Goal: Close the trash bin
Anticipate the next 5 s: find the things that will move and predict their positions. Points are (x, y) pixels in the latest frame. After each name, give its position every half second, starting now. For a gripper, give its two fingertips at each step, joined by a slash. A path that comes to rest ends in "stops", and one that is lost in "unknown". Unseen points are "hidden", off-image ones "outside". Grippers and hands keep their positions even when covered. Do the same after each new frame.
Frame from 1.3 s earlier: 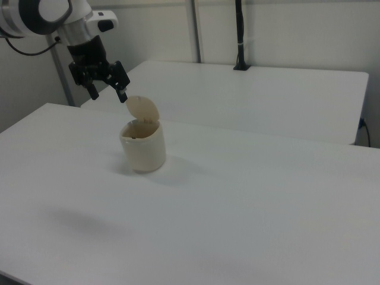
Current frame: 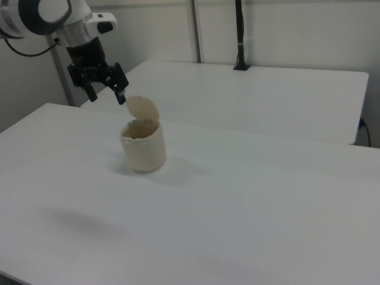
cream trash bin lid: (142, 109) (142, 109) (142, 109) (142, 109) (142, 109) (142, 109) (142, 109) (142, 109) (142, 114) (141, 120) (140, 126)
gripper: (123, 102)/(97, 100) (123, 103)/(97, 100) (121, 106)/(95, 103) (124, 96)/(98, 94) (135, 80)/(117, 72) (140, 77)/(131, 66) (136, 83)/(136, 83) (141, 88)/(141, 88) (142, 97)/(142, 97) (143, 106)/(142, 106) (143, 124)/(143, 124)

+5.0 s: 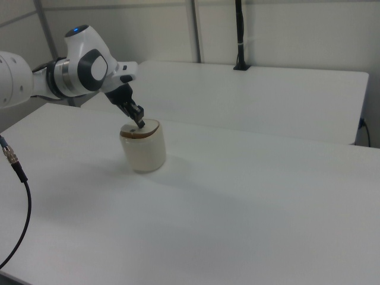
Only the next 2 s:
gripper: (143, 126)/(142, 125) (141, 130)/(141, 130) (141, 130)/(141, 130) (134, 115)/(132, 113) (116, 105)/(102, 98)

